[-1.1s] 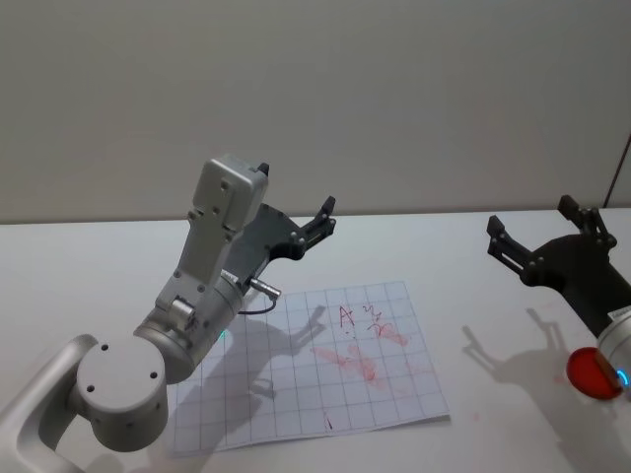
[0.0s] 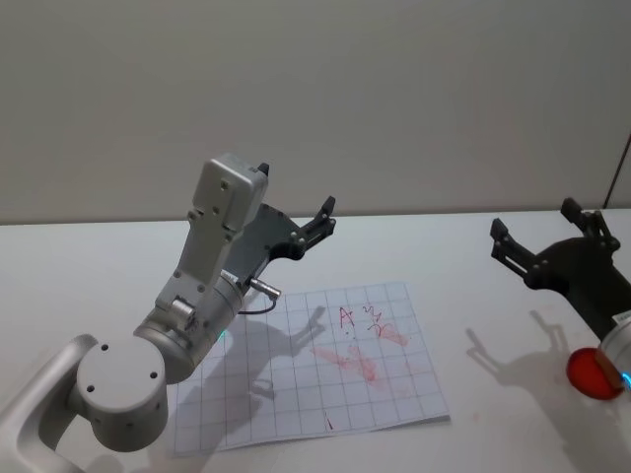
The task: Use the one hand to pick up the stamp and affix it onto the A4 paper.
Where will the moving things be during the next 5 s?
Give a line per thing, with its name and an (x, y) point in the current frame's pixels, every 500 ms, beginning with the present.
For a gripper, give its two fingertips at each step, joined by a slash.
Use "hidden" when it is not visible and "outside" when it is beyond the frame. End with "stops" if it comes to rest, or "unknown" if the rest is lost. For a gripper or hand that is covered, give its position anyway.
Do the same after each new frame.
wooden stamp: (613, 366) (613, 366) (613, 366) (613, 366) (613, 366) (613, 366) (612, 365) (599, 356) (545, 325) (476, 306) (404, 325)
robot's right gripper: (496, 229)/(562, 209) (544, 280)/(611, 261) (584, 339)/outside (597, 360)/outside (586, 363)/outside (580, 365)/outside (590, 362)/(612, 356) (587, 354)/(602, 350) (538, 315)/(552, 309) (459, 298)/(471, 291) (383, 325)/(393, 317)

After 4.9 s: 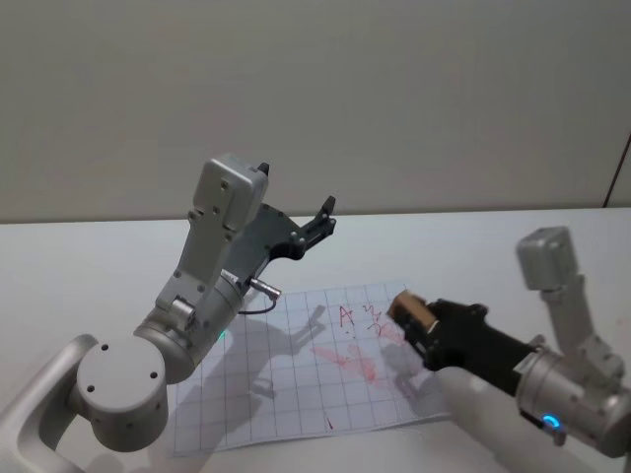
wooden stamp: (412, 316) (374, 360) (374, 363) (381, 337) (425, 276) (511, 266) (590, 298) (599, 321) (602, 342) (591, 348) (585, 359)
gridded A4 paper: (302, 363) (302, 363) (303, 364) (305, 350) stops
robot's right gripper: (398, 316)/(408, 308) (360, 360)/(369, 351) (363, 376)/(372, 367) (365, 349)/(374, 340) (405, 272)/(416, 266) (503, 263)/(515, 259) (574, 297)/(588, 293) (591, 319)/(605, 314) (588, 344)/(601, 339) (575, 349)/(589, 344) (564, 352)/(592, 341)

